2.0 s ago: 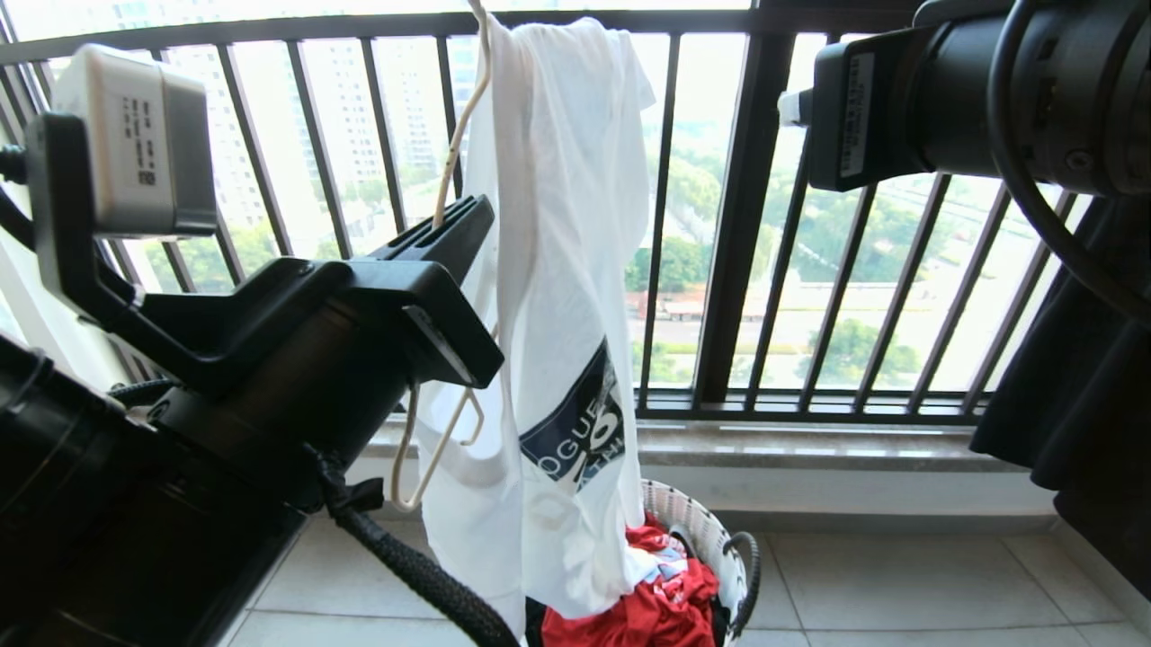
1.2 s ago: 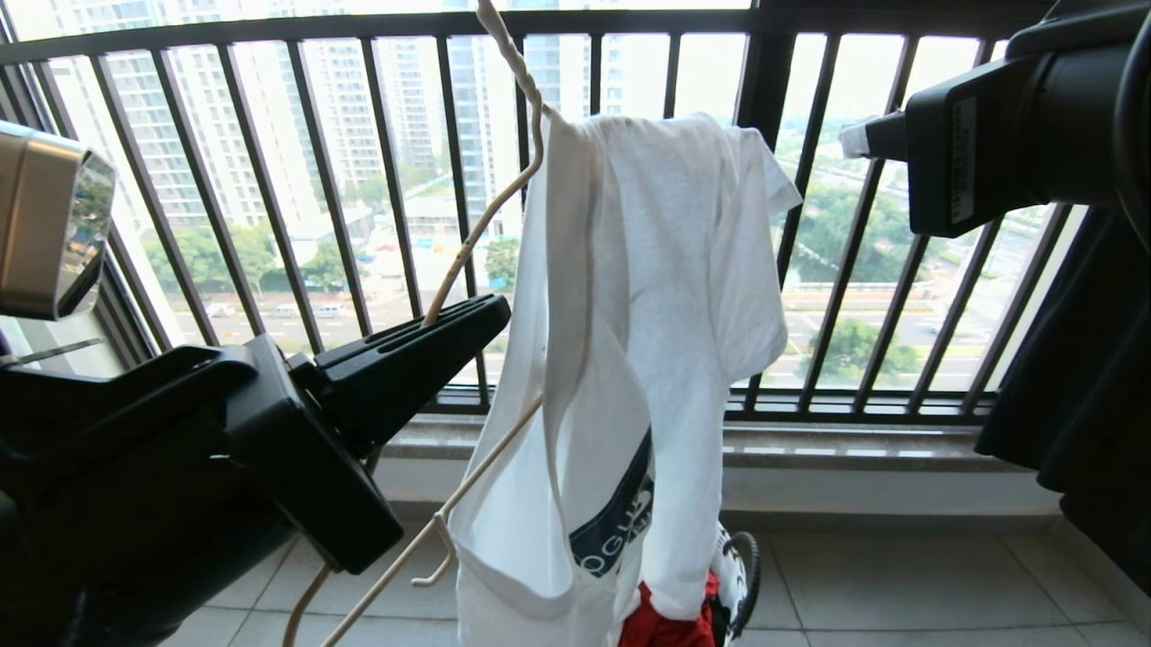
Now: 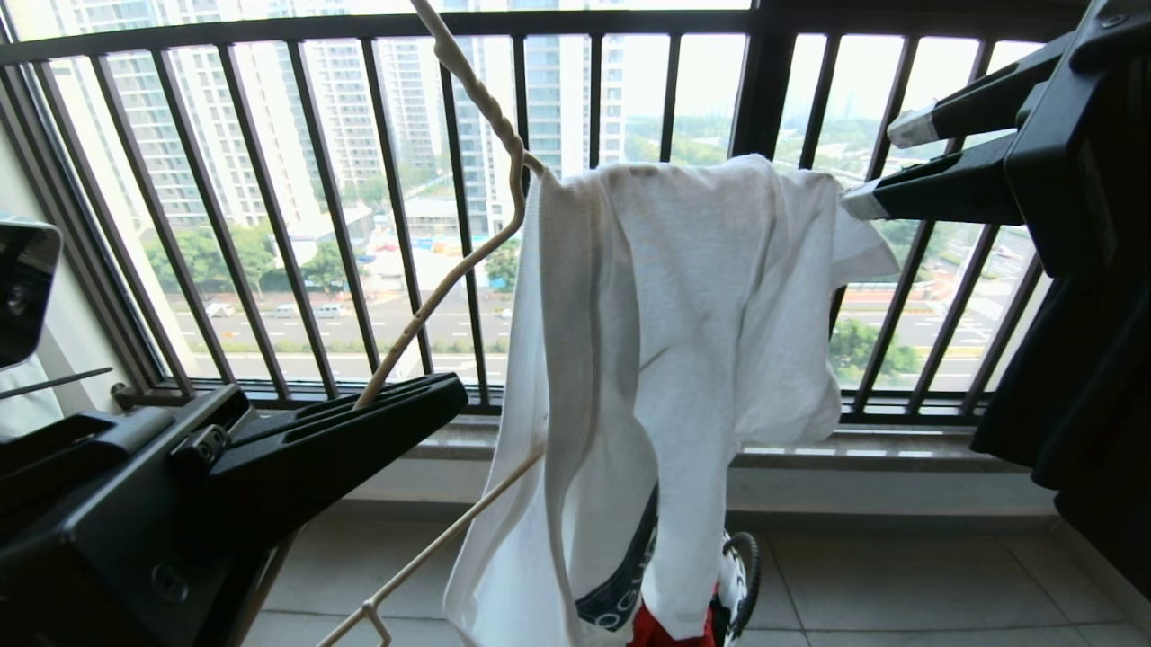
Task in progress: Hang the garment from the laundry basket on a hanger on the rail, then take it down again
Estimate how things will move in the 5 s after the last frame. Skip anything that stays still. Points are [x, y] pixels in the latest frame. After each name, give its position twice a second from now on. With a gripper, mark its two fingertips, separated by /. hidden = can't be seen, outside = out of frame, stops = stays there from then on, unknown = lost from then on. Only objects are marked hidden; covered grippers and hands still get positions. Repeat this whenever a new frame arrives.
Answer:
white printed T-shirt: [644, 440] [649, 456] [654, 472] [642, 474] [688, 482] [742, 500] [763, 505] [766, 487] [765, 460] [765, 433] [764, 426]
beige wire hanger: [525, 368] [527, 386] [530, 403] [513, 403] [531, 413] [546, 437] [560, 423] [584, 370] [613, 304] [642, 238] [649, 222]
robot's left gripper: [423, 396]/[425, 400] [407, 453]/[407, 461] [405, 481]/[404, 491] [354, 463]/[350, 474] [326, 436]/[321, 446] [351, 436]/[350, 444] [333, 405]/[320, 463] [162, 206]/[88, 200] [61, 150]/[8, 114] [36, 248]/[33, 246] [273, 387]/[279, 388]
robot's right gripper: [818, 196]/[864, 138] [733, 230]/[786, 115] [628, 312]/[670, 166] [571, 388]/[610, 229] [580, 329]/[591, 281] [604, 318]/[607, 299] [613, 314]/[614, 301] [642, 314]/[643, 302] [664, 267]/[666, 258] [662, 211]/[666, 204] [660, 201]/[664, 195]

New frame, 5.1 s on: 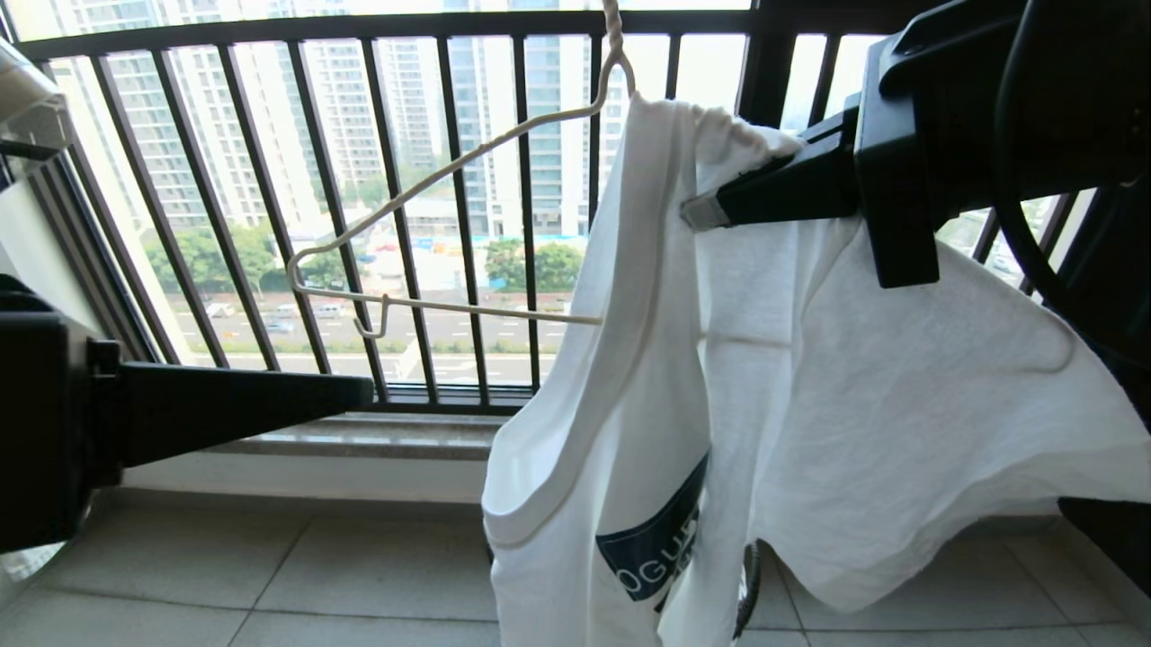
white printed T-shirt: [764, 426] [764, 423] [764, 418] [764, 412] [764, 407] [761, 401] [764, 429] [757, 466] [723, 512] [656, 489] [622, 467]
beige wire hanger: [649, 221] [653, 214] [658, 206] [664, 197] [673, 190] [706, 197] [724, 239] [726, 277] [705, 323] [647, 319] [638, 311]
robot's left gripper: [308, 399]/[332, 401] [379, 440]/[455, 440] [410, 435]/[502, 430] [425, 443]/[492, 440] [443, 435]/[446, 434] [404, 398]/[408, 397] [382, 384]/[385, 383] [371, 375]/[374, 375] [351, 345]/[355, 344] [348, 302]/[352, 302] [350, 227]/[354, 226]
robot's right gripper: [660, 201]/[664, 195] [663, 194]/[667, 187] [669, 185]/[674, 179] [670, 181]/[674, 175] [680, 171]/[684, 165] [726, 172]/[730, 167] [762, 211]/[765, 206] [764, 256]/[767, 251] [733, 318]/[735, 312] [668, 306]/[671, 302] [653, 304]/[657, 301]

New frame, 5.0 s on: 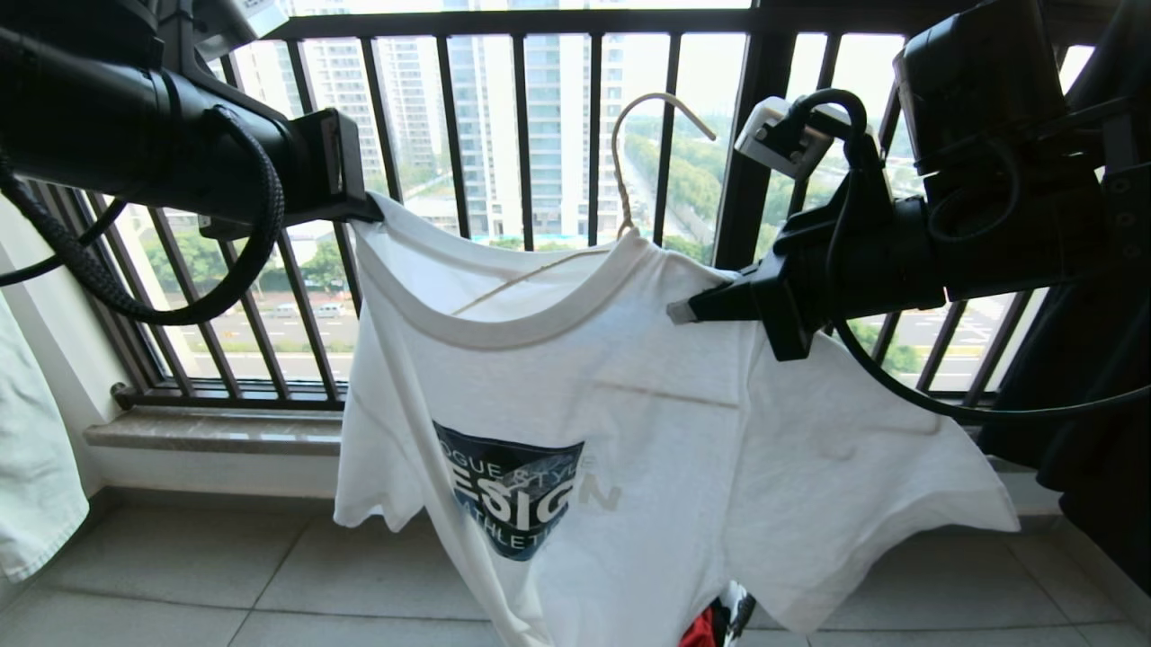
white printed T-shirt: [622, 467] [602, 444] [602, 433] [613, 419] [607, 390] [593, 376] [582, 387] [583, 389] [587, 387] [593, 402] [600, 423]
beige wire hanger: [638, 311] [628, 294] [638, 291] [648, 276] [646, 250] [627, 263] [616, 268] [615, 265] [618, 260] stops
robot's left gripper: [350, 227]/[354, 226] [404, 193]/[407, 192] [485, 161]/[488, 160] [522, 164]/[526, 163] [578, 132]/[582, 131] [599, 71]/[604, 69] [598, 106]/[602, 104] [560, 126]/[564, 126] [544, 139]/[552, 138] [536, 181]/[625, 180] [442, 196]/[565, 206]
robot's right gripper: [653, 304]/[657, 301] [638, 290]/[642, 287] [644, 303]/[648, 300] [657, 295]/[659, 293] [652, 260]/[654, 259] [625, 284]/[627, 283] [615, 291]/[618, 290] [618, 287]/[620, 285] [619, 285]/[621, 284] [620, 281]/[623, 280] [624, 276]/[627, 274]

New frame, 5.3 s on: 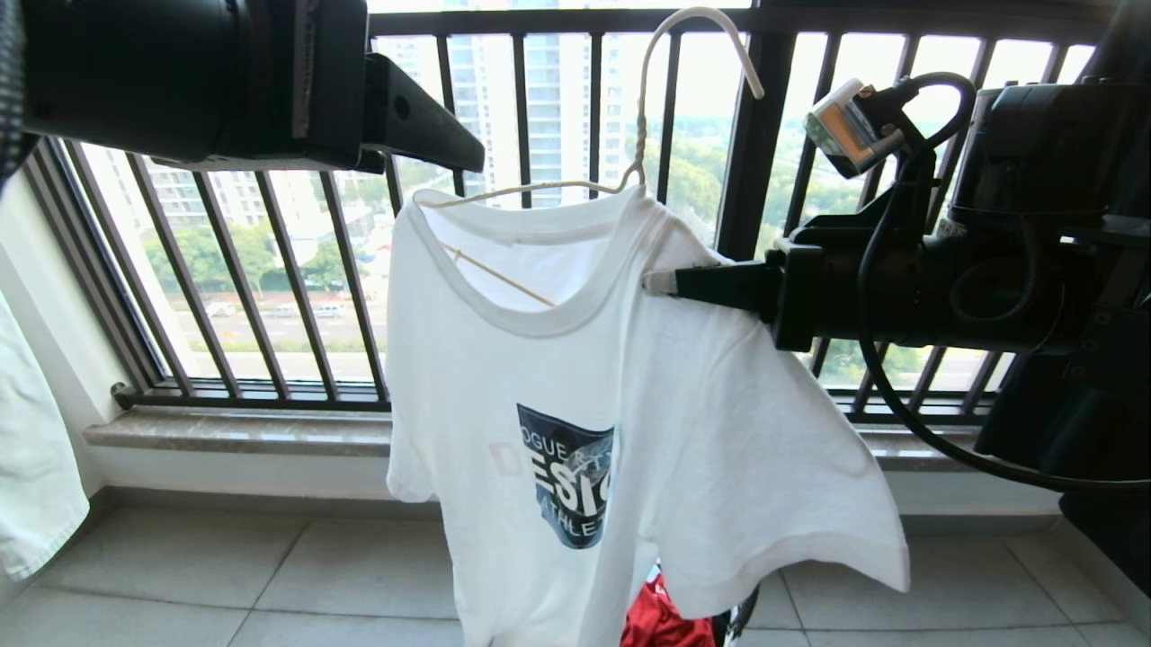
robot's left gripper: [351, 169]/[450, 169] [325, 189]/[329, 189] [350, 209]/[355, 209] [349, 235]/[407, 224] [333, 244]/[424, 225] [325, 250]/[429, 229] [315, 256]/[425, 239] [310, 258]/[423, 243] [299, 257]/[415, 244] [297, 256]/[412, 243] [302, 245]/[416, 232]

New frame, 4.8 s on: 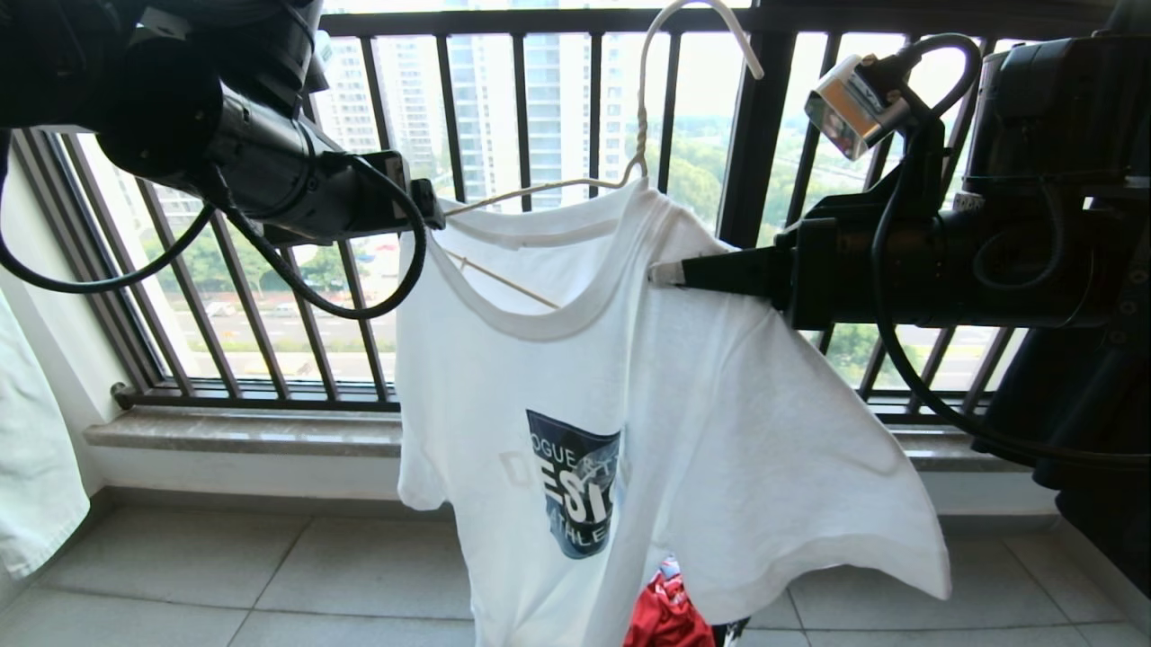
white printed T-shirt: [621, 440] [621, 440] [620, 439] [615, 435] [609, 432] [594, 435] [565, 427] [538, 382] [536, 344] [541, 349] [549, 344]
beige wire hanger: [640, 255] [640, 255] [639, 255] [638, 256] [634, 261] [618, 274] [589, 273] [578, 241] [586, 213] stops
robot's left gripper: [303, 246]/[417, 232] [304, 249]/[417, 236] [323, 245]/[396, 237] [355, 239]/[359, 238] [339, 216]/[343, 215] [383, 209]/[387, 208] [459, 212]/[463, 212] [497, 164]/[501, 161] [541, 177]/[545, 174] [587, 191]/[591, 187] [601, 121]/[606, 118]
robot's right gripper: [632, 266]/[634, 266] [632, 266]/[634, 266] [632, 266]/[634, 266] [633, 264]/[635, 264] [631, 268]/[633, 268] [614, 287]/[616, 287] [587, 273]/[590, 273] [585, 243]/[588, 243] [598, 200]/[602, 201] [587, 215]/[590, 216] [569, 231]/[572, 231]

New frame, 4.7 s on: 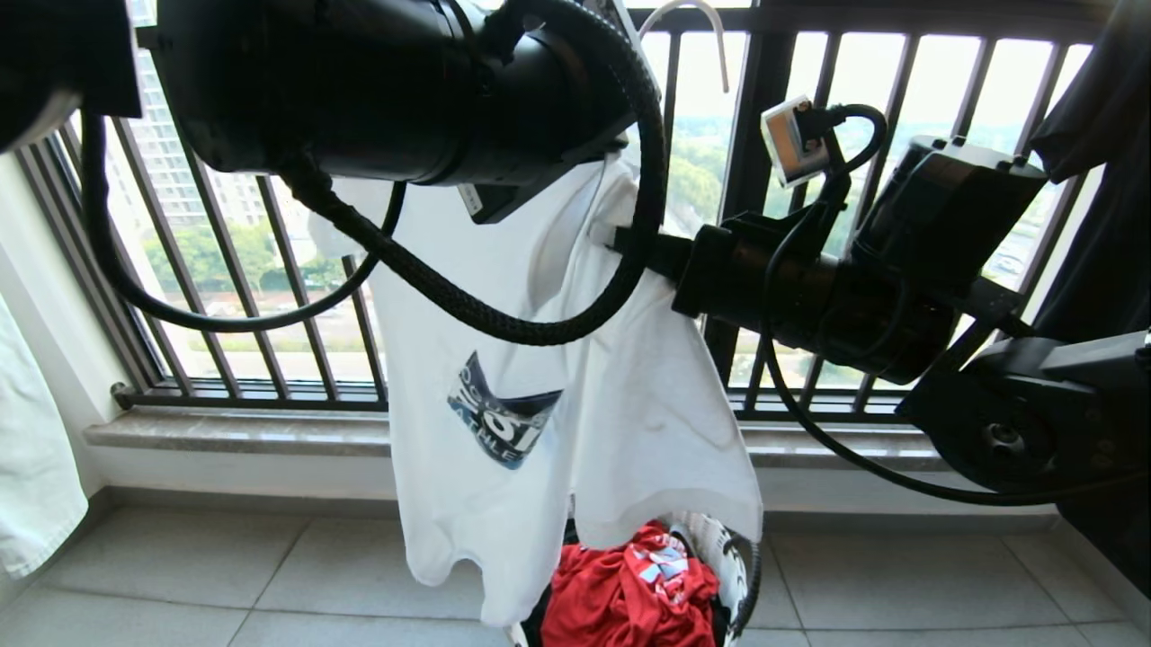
white printed T-shirt: [543, 350] [554, 341] [565, 341] [577, 338] [582, 337] [584, 336] [578, 338] [570, 355] [555, 382] [556, 403] [554, 417]
beige wire hanger: [586, 216] [590, 213] [596, 199] [600, 187] [604, 176] [606, 169] [606, 167] [600, 184] [586, 218] [582, 241] [581, 257]
robot's left gripper: [596, 155]/[600, 152] [632, 109]/[637, 106] [631, 112]/[655, 99] [581, 192]/[692, 158] [508, 284]/[649, 270] [390, 260]/[546, 231] [219, 254]/[291, 262] [215, 261]/[220, 262] [209, 243]/[212, 247] [232, 232]/[235, 236] [260, 190]/[288, 252]
robot's right gripper: [573, 227]/[576, 227] [568, 228]/[572, 229] [577, 214]/[580, 215] [582, 201]/[585, 202] [591, 184]/[594, 186] [599, 177]/[601, 179] [599, 175]/[602, 177] [597, 182]/[599, 184] [584, 234]/[585, 235] [589, 261]/[589, 262] [587, 279]/[587, 279]

